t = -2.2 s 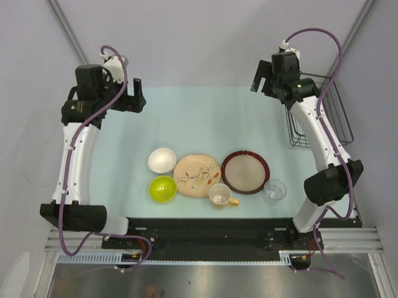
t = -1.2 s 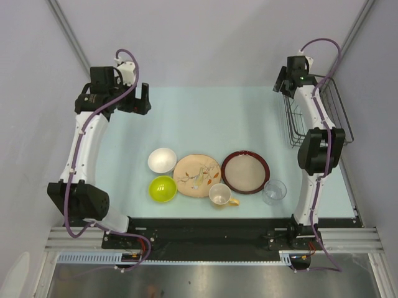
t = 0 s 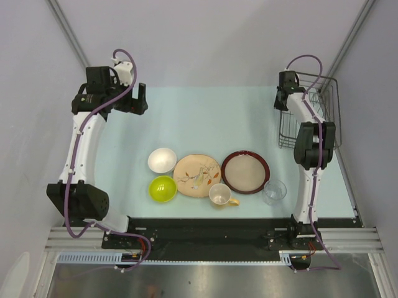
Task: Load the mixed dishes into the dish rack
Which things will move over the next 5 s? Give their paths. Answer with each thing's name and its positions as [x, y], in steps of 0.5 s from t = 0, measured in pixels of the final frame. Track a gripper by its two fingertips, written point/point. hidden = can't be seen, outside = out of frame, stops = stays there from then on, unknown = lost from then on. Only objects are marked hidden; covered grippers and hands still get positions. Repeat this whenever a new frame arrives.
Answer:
wire dish rack: [309, 112] [274, 110] [246, 111] [237, 112] [236, 112] [236, 112] [236, 112] [230, 114] [222, 117] [217, 119] [214, 121]
robot's left gripper: [126, 101]/[147, 106] [125, 100]/[146, 106] [124, 105]/[145, 109] [138, 107]/[156, 109] [148, 97]/[166, 102] [177, 79]/[194, 86] [183, 92]/[199, 99] [177, 95]/[193, 103] [158, 108]/[175, 116] [154, 123]/[171, 130] [144, 104]/[163, 111]
robot's right gripper: [281, 109]/[281, 109] [238, 114]/[238, 114] [215, 125]/[225, 118] [221, 113]/[235, 108] [275, 109]/[290, 116] [274, 123]/[289, 129] [271, 127]/[285, 134] [270, 123]/[283, 129] [263, 110]/[274, 116] [247, 105]/[259, 112] [247, 103]/[262, 110]

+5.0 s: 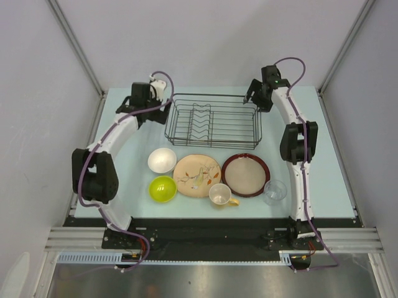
white bowl: [162, 160] [162, 160] [162, 160] [162, 160] [162, 161] [160, 160] [162, 136] [174, 97] [172, 91] [177, 106] [178, 108]
robot's left gripper: [146, 109]/[165, 116] [131, 124]/[151, 135] [139, 153]/[156, 160] [142, 159]/[157, 163] [145, 161]/[156, 163] [152, 163]/[152, 163] [135, 126]/[135, 126] [161, 85]/[161, 85] [169, 76]/[169, 76] [177, 96]/[177, 96] [179, 99]/[179, 99]
robot's right gripper: [245, 103]/[259, 110] [254, 73]/[275, 81] [229, 112]/[252, 111] [237, 110]/[261, 110] [241, 109]/[264, 110] [246, 109]/[268, 111] [248, 112]/[270, 114] [258, 117]/[278, 121] [272, 128]/[292, 135] stops

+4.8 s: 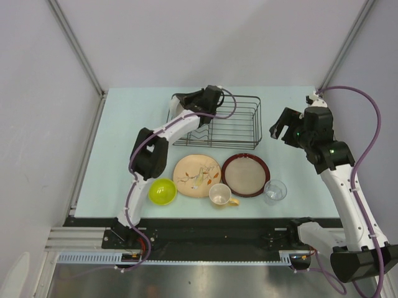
robot's left gripper: [178, 96]/[178, 96] [179, 97]/[180, 100] [176, 88]/[179, 106] [161, 71]/[170, 90] [172, 91]/[178, 109] [175, 86]/[180, 103] [171, 74]/[178, 92] [160, 91]/[172, 109] [144, 174]/[155, 193] [148, 180]/[160, 196] [156, 190]/[157, 191]
robot's right gripper: [272, 129]/[290, 136] [271, 130]/[290, 136] [270, 130]/[290, 137] [269, 131]/[289, 137] [272, 131]/[292, 138] [271, 132]/[291, 139] [271, 133]/[291, 139] [271, 134]/[291, 140] [268, 136]/[287, 141] [264, 138]/[284, 143] [265, 138]/[283, 143]

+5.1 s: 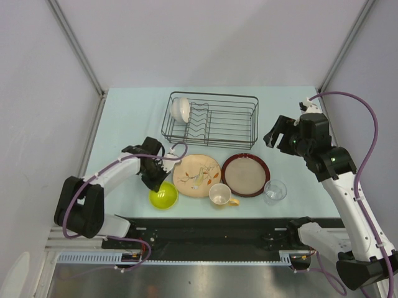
lime green bowl: [164, 195] [159, 146] [162, 109] [165, 112] hidden hidden hidden [178, 132] stops
robot's left gripper: [157, 190]/[157, 190] [150, 139]/[150, 139] [159, 101]/[159, 101] [163, 102]/[163, 102] [171, 114]/[171, 114] [171, 119]/[171, 119] [170, 112]/[174, 131] [178, 112]/[185, 132] [160, 90]/[177, 105] [129, 112]/[148, 120] [133, 117]/[151, 122]
robot's right gripper: [265, 138]/[283, 143] [265, 137]/[282, 142] [265, 137]/[282, 142] [268, 138]/[285, 143] [271, 139]/[289, 144] [273, 140]/[292, 145] [272, 140]/[291, 145] [271, 139]/[290, 145] [255, 136]/[272, 141] [190, 133]/[200, 141] [172, 119]/[179, 129]

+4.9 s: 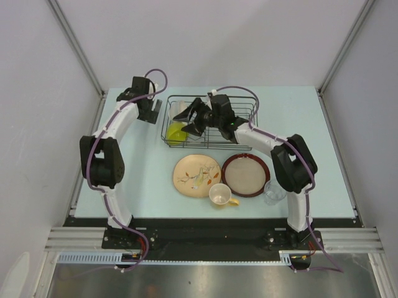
lime green bowl: [177, 132] [177, 132] [177, 132] [176, 132] [176, 130] [178, 129] [179, 120] [180, 128] stops
robot's left gripper: [132, 116]/[151, 121] [129, 117]/[147, 121] [128, 118]/[147, 123] [126, 116]/[145, 121] [124, 120]/[143, 126] [124, 122]/[143, 127] [124, 122]/[143, 127] [124, 122]/[143, 127] [124, 122]/[143, 127] [124, 122]/[142, 127] [125, 119]/[143, 127]
robot's right gripper: [174, 120]/[181, 129] [169, 125]/[177, 135] [171, 122]/[178, 131] [174, 123]/[179, 130] [172, 123]/[174, 127] [172, 123]/[172, 125] [175, 113]/[176, 115] [174, 123]/[175, 124] [175, 126]/[176, 127] [174, 119]/[186, 131] [199, 124]/[216, 128]

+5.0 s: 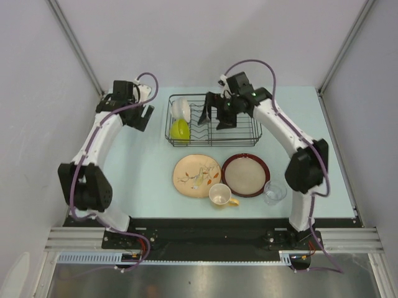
beige plate with bird pattern: [197, 176] [197, 176] [197, 176] [197, 176] [195, 178] [188, 182] [194, 177] [195, 171] [198, 149] [206, 122] [212, 106]
robot's left gripper: [125, 119]/[143, 127] [138, 161]/[149, 170] [158, 161]/[167, 170] [163, 165]/[171, 175] [166, 169]/[173, 179] [161, 174]/[169, 184] [156, 146]/[166, 157] [143, 138]/[155, 146] [141, 139]/[154, 147] [141, 140]/[153, 147] [137, 139]/[150, 146]
robot's right gripper: [199, 125]/[217, 129] [218, 161]/[235, 159] [211, 157]/[226, 155] [205, 160]/[218, 156] [205, 170]/[215, 166] [206, 172]/[206, 172] [211, 165]/[211, 165] [211, 156]/[211, 156] [210, 133]/[210, 133] [210, 108]/[210, 108] [218, 83]/[218, 83]

